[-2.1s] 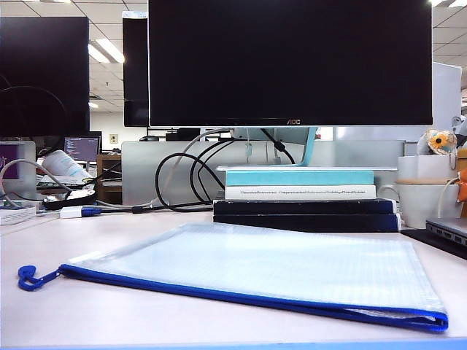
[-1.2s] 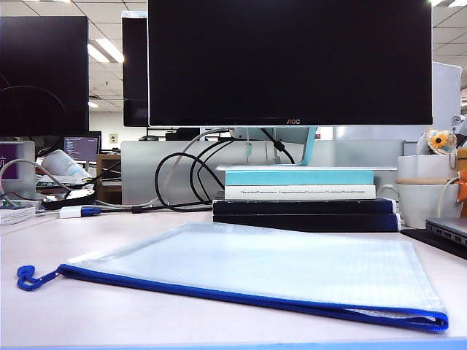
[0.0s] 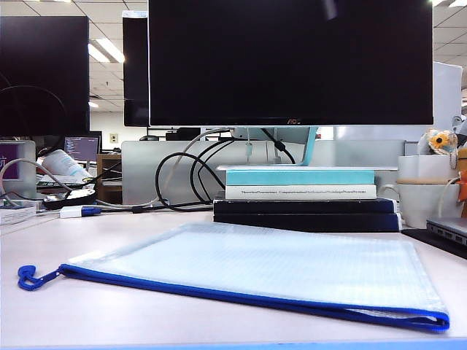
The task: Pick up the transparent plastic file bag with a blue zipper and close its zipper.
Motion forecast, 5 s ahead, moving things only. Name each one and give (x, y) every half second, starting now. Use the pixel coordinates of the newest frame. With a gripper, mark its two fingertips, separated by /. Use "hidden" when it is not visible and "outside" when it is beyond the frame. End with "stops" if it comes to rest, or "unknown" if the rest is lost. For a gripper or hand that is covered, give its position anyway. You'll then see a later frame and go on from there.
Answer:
robot's right gripper: outside (132, 71)/(136, 73) (46, 190)/(79, 199) outside/(15, 241) outside/(14, 257) outside/(17, 264) (11, 272)/(15, 272) (17, 263)/(22, 263) (35, 218)/(40, 218) outside/(26, 233) (1, 270)/(33, 265)

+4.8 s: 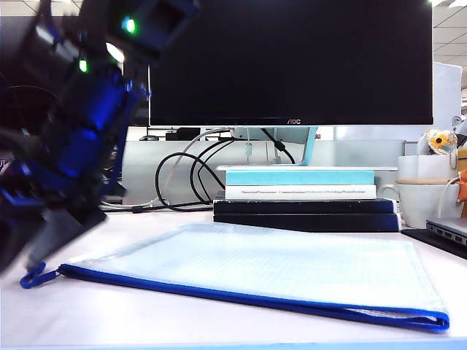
robot's right gripper: outside/(21, 262) (4, 269)/(36, 263) (17, 270)/(19, 270) (31, 242)/(35, 242) (46, 196)/(73, 197) (37, 216)/(66, 219) (20, 269)/(52, 270) outside/(26, 272) outside (29, 254)/(34, 254) (46, 183)/(51, 184)

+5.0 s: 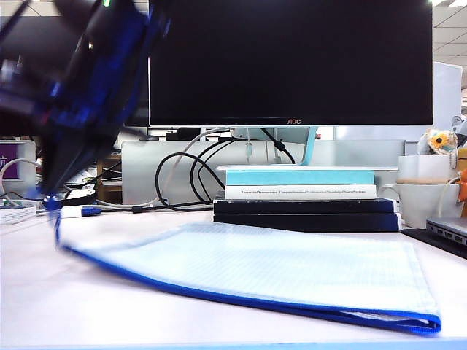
transparent file bag with blue zipper: (274, 269) (271, 217) (272, 162) (264, 118) (241, 113) (223, 111) (203, 114) (182, 121) (172, 127) (161, 245) (159, 276)
robot's left gripper: outside outside outside outside outside outside outside (138, 0)/outside (123, 9)/(123, 8) (120, 27)/outside (33, 4)/outside
robot's right gripper: (41, 189)/(45, 189) (85, 92)/(89, 93) outside outside outside outside (313, 50)/(315, 50) (371, 74)/(374, 73) (433, 114)/(435, 113) (366, 110)/(399, 116) outside/(420, 2)

